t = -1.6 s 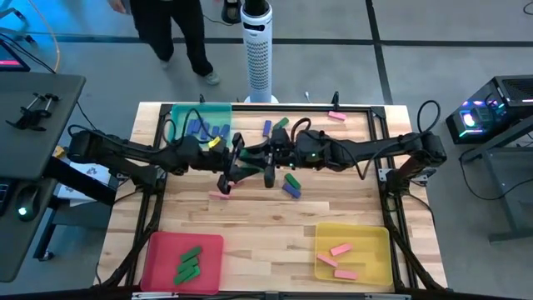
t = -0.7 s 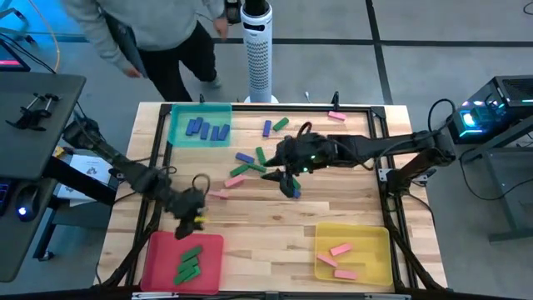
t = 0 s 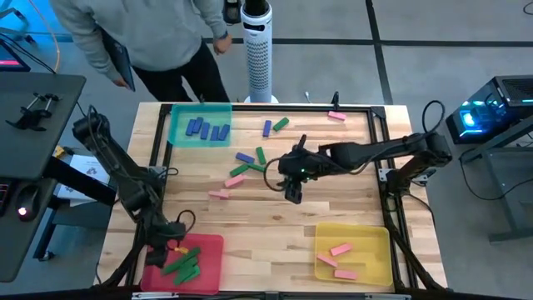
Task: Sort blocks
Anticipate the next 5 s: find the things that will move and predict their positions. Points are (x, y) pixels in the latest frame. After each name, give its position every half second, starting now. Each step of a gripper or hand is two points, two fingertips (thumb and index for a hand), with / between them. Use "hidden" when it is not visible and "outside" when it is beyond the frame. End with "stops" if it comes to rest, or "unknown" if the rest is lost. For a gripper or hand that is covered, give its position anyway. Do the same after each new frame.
blue block: hidden hidden hidden (291, 191) (291, 191) (291, 191) (289, 192) (279, 174) (267, 152) (259, 147) (255, 151)
hand on the left: (126, 83)/(128, 88) (139, 79)/(141, 85) (152, 75)/(155, 81) (162, 75)/(164, 81) (164, 77)/(166, 84) (157, 80)/(160, 86) (143, 86)/(146, 91) (141, 79)/(143, 83) (150, 73)/(150, 78) outside outside
hand on the right: (215, 51)/(219, 54) (232, 60)/(227, 67) (249, 70)/(236, 79) (264, 74)/(246, 86) (261, 73)/(253, 83) (246, 77)/(251, 81) outside (202, 55)/(207, 59) outside outside outside
robot's left gripper: (161, 256)/(161, 267) (208, 213)/(209, 222) (211, 205)/(213, 215) (211, 205)/(213, 215) (211, 205)/(213, 215) (211, 205)/(213, 215) (211, 205)/(213, 215) (225, 179)/(227, 188) (225, 128)/(225, 137) (258, 138)/(257, 156) (263, 139)/(261, 151)
robot's right gripper: (277, 183)/(279, 173) (297, 205)/(300, 197) (291, 204)/(294, 196) (291, 202)/(294, 194) (295, 197)/(298, 190) (295, 197)/(298, 190) (295, 194)/(296, 193) (284, 177)/(285, 176) (274, 152)/(274, 150) (260, 155)/(260, 152) (259, 158)/(259, 155)

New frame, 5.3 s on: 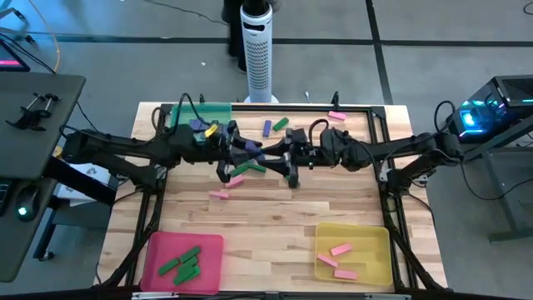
blue block: (255, 151) hidden hidden hidden (206, 120) stops
green block: (292, 180) (292, 180) (292, 180) (292, 180) (292, 180) (285, 180) (250, 179) (217, 203) (203, 246) (208, 255) (208, 255)
robot's left gripper: (262, 147)/(261, 151) (222, 110)/(225, 112) (201, 116)/(204, 118) (198, 117)/(206, 122) (215, 104)/(220, 112) (215, 106)/(219, 116) (209, 103)/(212, 113) (187, 113)/(185, 122) (184, 124)/(185, 131) (185, 142)/(187, 149) (204, 178)/(205, 189)
robot's right gripper: (259, 160)/(259, 151) (276, 127)/(280, 120) (276, 115)/(282, 110) (278, 120)/(284, 116) (276, 174)/(280, 166) (288, 182)/(293, 176) (263, 176)/(264, 174) (209, 211)/(209, 209) (205, 250)/(206, 243) (231, 221)/(234, 210) (284, 210)/(288, 202)

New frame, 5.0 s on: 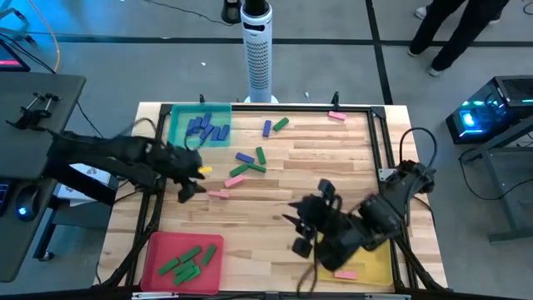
pink block: (219, 195) (219, 195) hidden (236, 185) (221, 173) hidden hidden hidden hidden (342, 262) (342, 262)
hand on the right: outside outside outside (393, 9)/(396, 13) (399, 17)/(402, 21) (374, 17)/(378, 21) (328, 10)/(333, 15) (295, 8)/(300, 12) (283, 13)/(287, 17) (257, 19)/(259, 22) (170, 28)/(169, 33)
robot's left gripper: (204, 178)/(205, 189) (212, 187)/(212, 199) (214, 195)/(213, 200) (232, 191)/(232, 193) (220, 173)/(219, 175) (221, 173)/(220, 175) (235, 170)/(233, 179) (238, 175)/(237, 184) (237, 179)/(236, 188) (244, 168)/(243, 178) (249, 129)/(253, 135)
robot's right gripper: (284, 210)/(288, 202) (280, 219)/(285, 211) (272, 212)/(277, 205) (278, 202)/(289, 192) (224, 171)/(235, 157) (208, 167)/(212, 158) (243, 186)/(244, 184) (311, 244)/(312, 243) (338, 250)/(344, 248) (333, 186)/(341, 183) (336, 124)/(343, 122)

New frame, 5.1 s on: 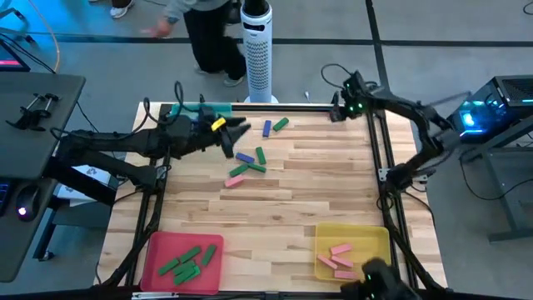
pink block: hidden hidden (340, 122) hidden (329, 149) (328, 150) hidden hidden (353, 257) stops
pink block: (150, 32) (78, 60) (72, 83) stops
hand on the right: (152, 30)/(152, 35) (84, 56)/(85, 64) (80, 73)/(85, 83) (116, 50)/(122, 57) outside outside outside outside outside outside outside
robot's left gripper: (247, 120)/(251, 125) (245, 112)/(249, 117) (245, 114)/(250, 119) (246, 114)/(250, 119) (249, 120)/(252, 126) (251, 125)/(254, 131) (251, 129)/(254, 135) (251, 130)/(253, 137) (251, 130)/(253, 137) (252, 125)/(254, 133) (254, 130)/(254, 139)
robot's right gripper: (337, 118)/(344, 116) (343, 116)/(346, 114) (341, 130)/(342, 130) (330, 154)/(332, 148) (324, 150)/(328, 142) (325, 158)/(326, 156) (326, 194)/(326, 192) (356, 244)/(356, 241) (342, 240)/(344, 230) (309, 186)/(312, 176) (300, 160)/(303, 149)

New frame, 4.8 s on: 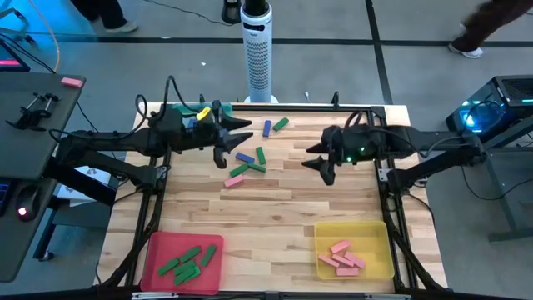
pink block: (234, 181) (234, 181) (234, 181) (236, 181) (248, 181) (258, 178) (263, 166) (267, 153) (277, 151) (309, 190) (341, 230)
robot's left gripper: (252, 123)/(253, 132) (246, 153)/(247, 161) (217, 180)/(220, 187) (222, 177)/(227, 187) (234, 186)/(235, 189) (262, 172)/(262, 175) (271, 146)/(271, 150) (271, 145)/(272, 149) (271, 145)/(271, 148) (271, 144)/(271, 149) (270, 146)/(271, 157)
robot's right gripper: (303, 164)/(306, 153) (295, 166)/(297, 156) (289, 158)/(292, 148) (290, 158)/(293, 148) (290, 168)/(293, 158) (276, 166)/(276, 156) (274, 149)/(272, 137) (273, 142)/(273, 131) (273, 145)/(272, 135) (268, 145)/(267, 141) (322, 218)/(322, 214)

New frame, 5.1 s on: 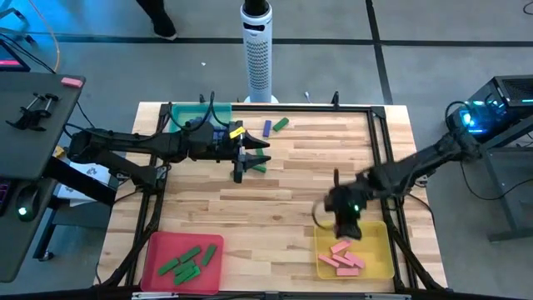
pink block: (347, 238) (352, 244) (356, 251) stops
green block: (239, 170) hidden hidden hidden (232, 180) (232, 181) hidden hidden hidden hidden hidden
robot's left gripper: (270, 146)/(271, 157) (266, 151)/(268, 162) (236, 166)/(242, 173) (232, 171)/(238, 178) (235, 178)/(239, 184) (230, 172)/(239, 182) (229, 182)/(231, 185) (216, 219)/(215, 222) (195, 268)/(193, 271) (195, 265)/(193, 276) (194, 233)/(195, 244)
robot's right gripper: (336, 233)/(335, 230) (356, 244)/(358, 238) (317, 202)/(319, 194) (315, 193)/(318, 185) (324, 194)/(327, 186) (325, 194)/(328, 186) (324, 193)/(326, 185) (308, 171)/(310, 163) (295, 146)/(298, 139) (295, 147)/(297, 139) (271, 167)/(273, 156)

